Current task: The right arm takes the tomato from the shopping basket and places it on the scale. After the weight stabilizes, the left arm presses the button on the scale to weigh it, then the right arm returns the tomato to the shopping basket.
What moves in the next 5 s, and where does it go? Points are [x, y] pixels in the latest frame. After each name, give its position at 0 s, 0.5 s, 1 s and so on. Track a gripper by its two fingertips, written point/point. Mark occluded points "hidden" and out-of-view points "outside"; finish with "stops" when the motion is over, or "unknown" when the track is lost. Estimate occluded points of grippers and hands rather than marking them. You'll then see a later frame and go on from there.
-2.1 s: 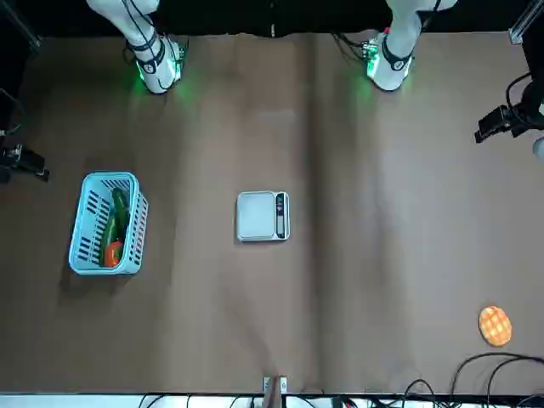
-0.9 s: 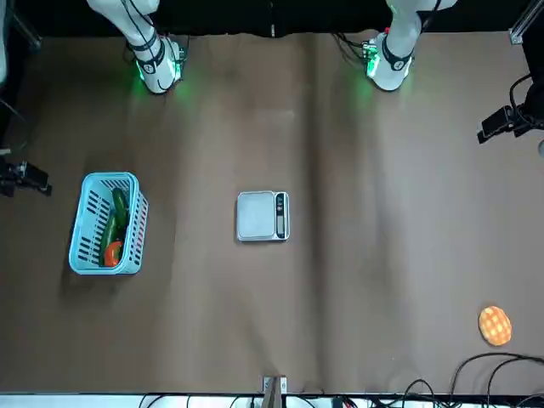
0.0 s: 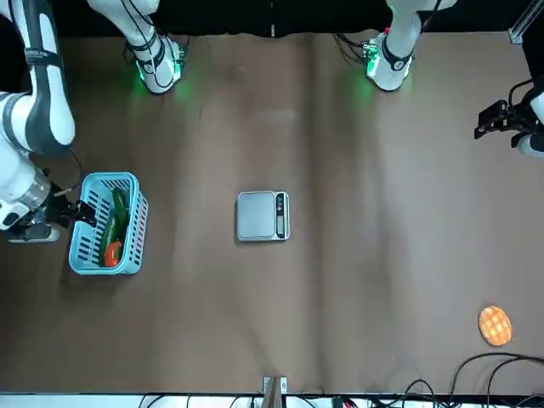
left gripper: [95, 217]/[94, 225] [107, 224]/[103, 233] [111, 229]/[106, 240] [113, 234]/[106, 245] [114, 239]/[106, 251] [116, 244]/[107, 256] stops
right gripper: [475, 130]/[476, 139] [473, 131]/[507, 156] [469, 125]/[494, 164] [467, 130]/[485, 171] [464, 136]/[476, 179] [462, 142]/[467, 186] [455, 149]/[456, 189] [435, 159]/[438, 187] [419, 165]/[427, 188] [412, 169]/[425, 191] [405, 173]/[424, 194]

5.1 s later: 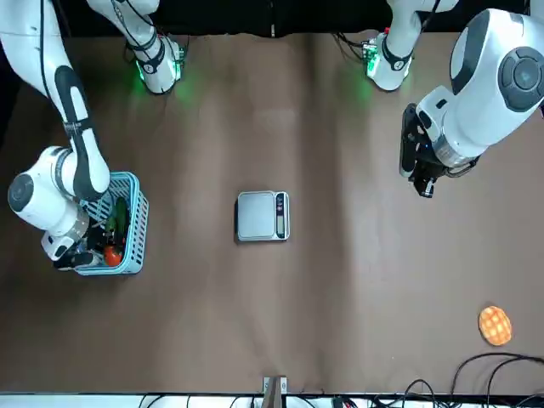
red tomato: [113, 254] [108, 246] [94, 235] [105, 224] [165, 215] [206, 214] [227, 214] [242, 214] stops
left gripper: [117, 246]/[106, 258] [112, 237]/[99, 250] [99, 225]/[84, 239] [110, 213]/[95, 226] [169, 206]/[155, 219] [210, 204]/[196, 219] [231, 205]/[219, 220] [246, 206]/[235, 220] [247, 207]/[236, 221] [242, 208]/[231, 222] [217, 213]/[210, 226]
right gripper: [403, 174]/[423, 195] [401, 174]/[422, 196] [401, 174]/[422, 196] [401, 174]/[422, 196] [401, 174]/[422, 196] [382, 181]/[404, 200] [347, 191]/[371, 206] [319, 199]/[343, 210] [307, 202]/[332, 212] [304, 202]/[329, 212] [294, 201]/[318, 211]

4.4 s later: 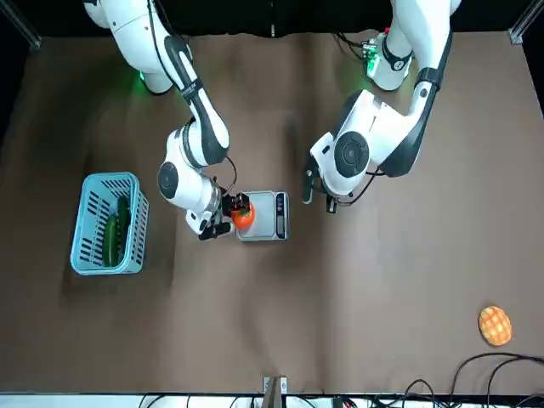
left gripper: [247, 207]/[235, 222] [222, 212]/[214, 225] [197, 218]/[193, 228] [170, 221]/[168, 229] [122, 198]/[119, 208] [102, 189]/[100, 198] [88, 183]/[85, 190] [86, 181]/[83, 188] [84, 178]/[81, 185] stops
right gripper: [306, 202]/[331, 212] [296, 201]/[320, 212] [286, 200]/[310, 211] [276, 199]/[300, 210] [263, 198]/[286, 213] [259, 200]/[281, 215] [259, 206]/[280, 220] stops

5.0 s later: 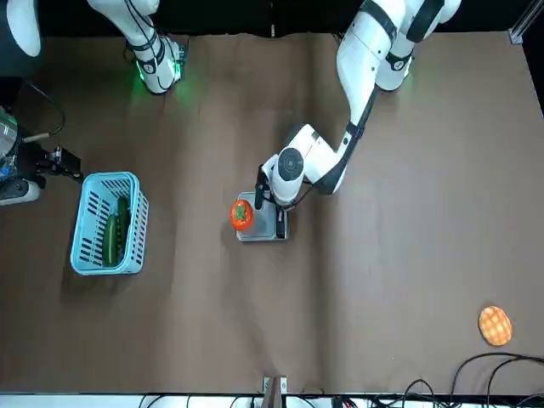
left gripper: [83, 177]/[80, 183] [83, 177]/[80, 183] [83, 177]/[80, 183] [83, 177]/[80, 183] [86, 176]/[83, 183] [96, 175]/[93, 182] [120, 177]/[116, 184] [174, 187]/[166, 197] [222, 196]/[211, 209] [226, 202]/[216, 216] [230, 208]/[222, 223]
right gripper: [258, 208]/[280, 223] [258, 208]/[280, 223] [258, 208]/[280, 223] [258, 208]/[280, 223] [260, 208]/[283, 222] [266, 207]/[291, 221] [281, 207]/[307, 220] [329, 221]/[353, 228] [375, 229]/[396, 232] [405, 199]/[418, 204] [435, 170]/[441, 176]

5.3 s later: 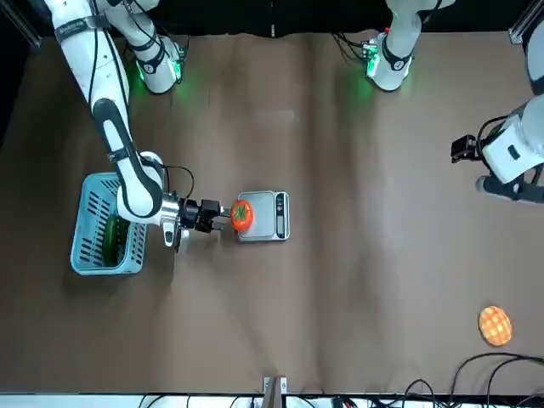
red tomato: [241, 215] [241, 215] [241, 215] [241, 215] [241, 215] [242, 215] [240, 217] [231, 220] [221, 222] [188, 224] [134, 222]
left gripper: [232, 212]/[224, 227] [234, 212]/[228, 226] [237, 210]/[232, 224] [240, 208]/[234, 223] [240, 207]/[235, 223] [242, 207]/[237, 223] [242, 209]/[235, 224] [233, 211]/[225, 227] [224, 214]/[216, 229] [192, 215]/[181, 230] [141, 212]/[126, 226]
right gripper: [451, 154]/[453, 161] [457, 151]/[459, 159] [473, 134]/[477, 142] [474, 128]/[477, 136] [472, 127]/[476, 136] [471, 127]/[474, 135] [472, 128]/[474, 136] stops

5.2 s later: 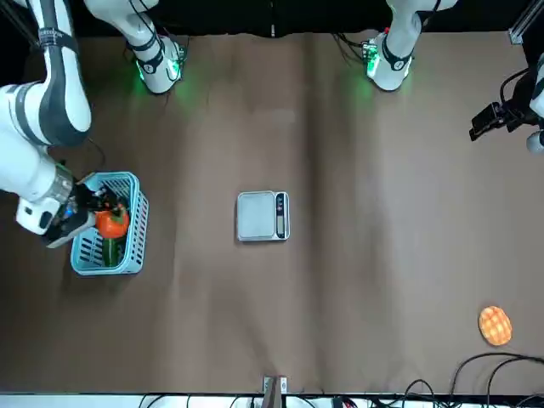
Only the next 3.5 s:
red tomato: [112, 221] [92, 223] [106, 226] [112, 224] stops
left gripper: [119, 210]/[104, 224] [100, 213]/[85, 226] [113, 218]/[99, 230] [118, 216]/[106, 229] [120, 216]/[107, 230] [120, 215]/[105, 232] [107, 213]/[95, 225] [76, 198]/[72, 206]

